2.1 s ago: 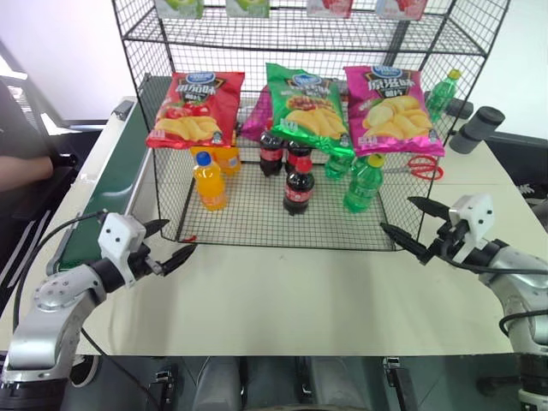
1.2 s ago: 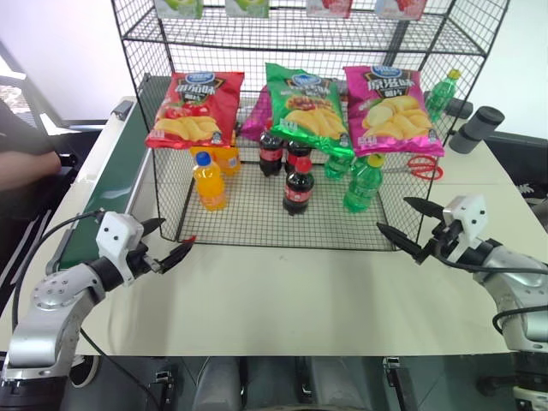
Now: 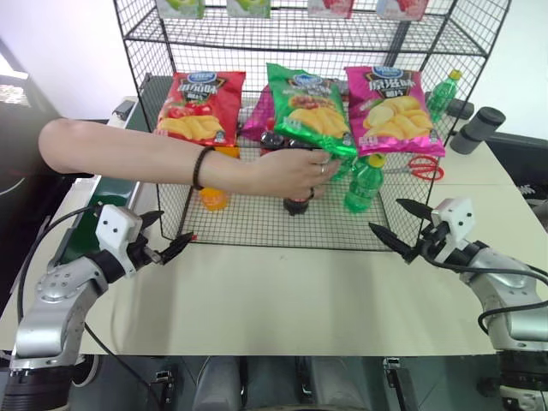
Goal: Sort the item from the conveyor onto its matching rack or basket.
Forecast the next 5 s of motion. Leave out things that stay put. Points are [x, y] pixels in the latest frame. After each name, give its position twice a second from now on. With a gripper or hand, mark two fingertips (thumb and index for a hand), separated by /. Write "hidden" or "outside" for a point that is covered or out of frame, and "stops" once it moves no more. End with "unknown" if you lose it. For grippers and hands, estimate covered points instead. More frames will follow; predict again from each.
cola bottle with red cap: [298, 187] [294, 190] [201, 143] [56, 45] [135, 62] [140, 74] [136, 84] [130, 94] [122, 106] [118, 116] [109, 132]
left gripper: [164, 212]/[193, 232] [169, 213]/[198, 234] [165, 213]/[194, 231] [156, 212]/[188, 226] [98, 208]/[136, 208] [66, 207]/[109, 200] [66, 205]/[110, 198] [72, 208]/[116, 199] [75, 210]/[119, 201] [80, 208]/[122, 207] [71, 210]/[115, 207]
right gripper: [368, 223]/[396, 199] [362, 221]/[390, 197] [357, 220]/[384, 195] [351, 219]/[378, 194] [335, 221]/[362, 199] [319, 219]/[344, 198] [307, 223]/[332, 199] [295, 227]/[317, 200] [289, 230]/[311, 203] stops
human hand: [310, 158]/[339, 159] [298, 160]/[316, 158] [191, 101]/[211, 97] [27, 2]/[49, 2] [94, 27]/[110, 22] [28, 21]/[42, 13] outside outside outside outside outside

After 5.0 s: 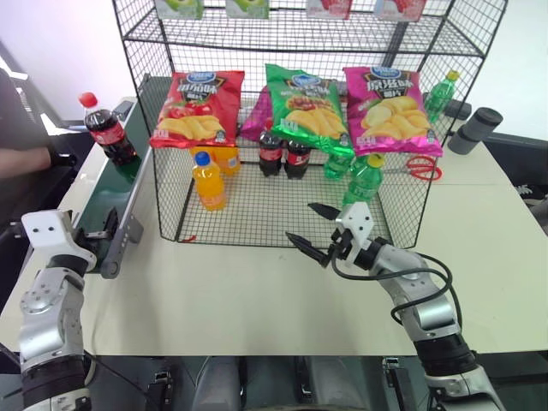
cola bottle with red cap: [109, 132] [100, 146] [91, 160] [81, 178] [68, 201] [66, 202] [148, 198] [247, 218] [258, 222] [269, 208] [288, 194]
left gripper: [71, 210]/[115, 207] [63, 215]/[107, 210] [62, 215]/[106, 210] [61, 215]/[105, 209] [56, 213]/[102, 206] [58, 211]/[98, 202] [142, 206]/[176, 214] [243, 223]/[265, 248] [248, 227]/[268, 257] [228, 226]/[247, 256] [203, 220]/[227, 244]
right gripper: [285, 232]/[307, 204] [285, 231]/[306, 203] [283, 232]/[305, 203] [281, 235]/[302, 206] [276, 247]/[293, 215] [274, 247]/[293, 215] [258, 240]/[275, 208] [239, 235]/[254, 205] [239, 228]/[259, 203] [251, 210]/[272, 189] [272, 191]/[297, 179]

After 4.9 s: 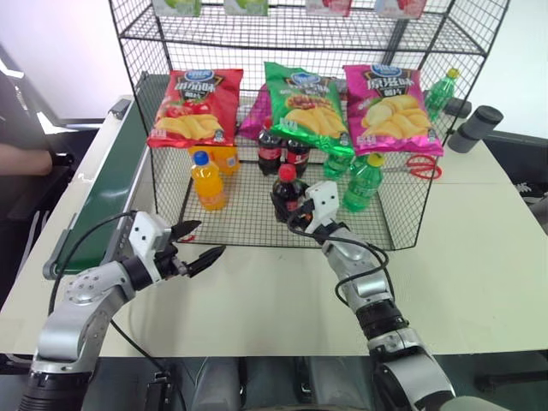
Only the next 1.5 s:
left gripper: [202, 222]/[226, 246] [207, 211]/[233, 235] stops
right gripper: [271, 193]/[296, 180] [274, 184]/[299, 174] [270, 180]/[304, 169] [309, 219]/[333, 194]

